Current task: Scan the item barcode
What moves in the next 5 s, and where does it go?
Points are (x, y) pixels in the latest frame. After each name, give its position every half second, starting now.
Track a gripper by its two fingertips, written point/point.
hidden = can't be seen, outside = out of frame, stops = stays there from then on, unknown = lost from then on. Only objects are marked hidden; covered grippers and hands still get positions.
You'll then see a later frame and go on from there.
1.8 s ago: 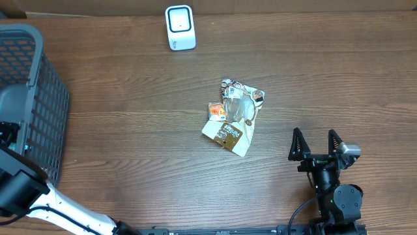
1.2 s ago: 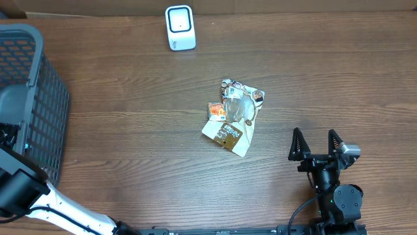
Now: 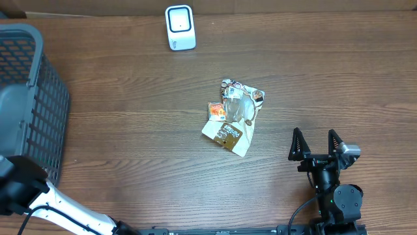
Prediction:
teal wipes packet: hidden hidden (148, 44) (191, 103) (194, 119) stops
robot's left gripper: outside (9, 33)/(15, 24) (158, 58)/(166, 56) (189, 102)/(198, 102) (185, 105)/(205, 103) (173, 85)/(198, 85) (66, 75)/(104, 57) outside/(1, 99) outside/(1, 134) (5, 186)/(15, 151) (4, 192)/(16, 159)

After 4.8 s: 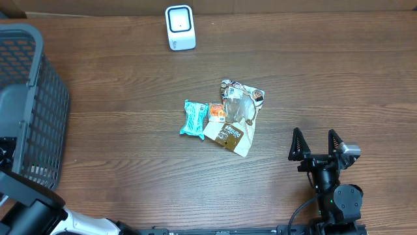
small teal tissue pack: hidden hidden hidden hidden hidden hidden hidden hidden hidden (151, 95) (150, 115)
robot's left gripper: (9, 190)/(20, 157) (6, 195)/(19, 164) (16, 191)/(24, 172) (15, 193)/(25, 167) (18, 184)/(22, 173) (18, 171)/(21, 165) outside (66, 44)/(71, 40) (142, 72)/(150, 72) (149, 96)/(158, 97) (151, 86)/(170, 92)

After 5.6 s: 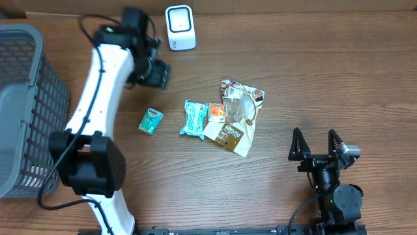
robot's left gripper: (139, 78)/(164, 81) (86, 54)/(126, 47) (47, 92)/(85, 70) outside/(19, 84) outside outside/(20, 134) (22, 150)/(55, 153) (25, 153)/(55, 157) (29, 155)/(57, 159) (33, 159)/(61, 162) (38, 163)/(63, 164)

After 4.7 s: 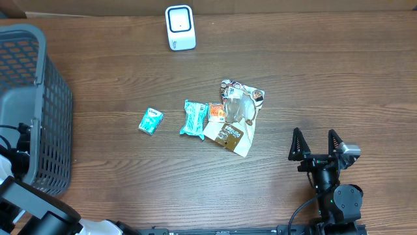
jar with green lid: hidden hidden hidden (14, 102) hidden (93, 23) (177, 33) (266, 58) (284, 77) (280, 92) (274, 97)
robot's left gripper: (36, 161)/(62, 162) (36, 161)/(58, 162) (17, 148)/(39, 143) (3, 104)/(25, 98) outside/(0, 23) (68, 1)/(96, 13) (189, 16)/(203, 31) (280, 40)/(285, 60) (294, 62)/(299, 78) (287, 77)/(292, 90) (282, 84)/(288, 95)

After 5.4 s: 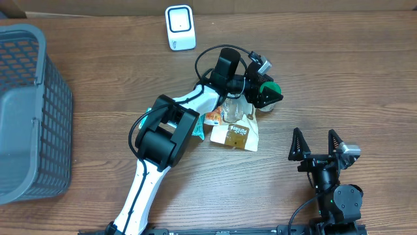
robot's left gripper: (273, 80)/(283, 96) (271, 56)/(270, 82) (264, 56)/(259, 80) (263, 67)/(255, 91) (262, 69)/(254, 90) (242, 61)/(246, 63) (247, 52)/(252, 53) (247, 53)/(258, 56) (200, 71)/(227, 80) (91, 71)/(129, 69) (9, 99)/(50, 80)

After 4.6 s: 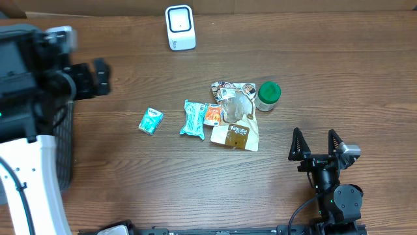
gray plastic basket: (33, 114) (33, 114) (32, 114) (31, 115) (27, 116) (23, 117) stops
robot's left gripper: (70, 74)/(109, 68) (3, 102)/(44, 82) (43, 87)/(83, 83) (59, 95)/(96, 93) (41, 99)/(80, 96) (31, 102)/(71, 97) (34, 100)/(73, 95) stops
robot's right gripper: (297, 131)/(329, 131) (297, 131)/(329, 131) (297, 131)/(329, 131) (297, 131)/(329, 131) (297, 131)/(329, 131) (297, 131)/(329, 131) (297, 131)/(329, 131) (297, 131)/(329, 131) (298, 130)/(330, 130) (295, 131)/(327, 127) (298, 119)/(333, 114)

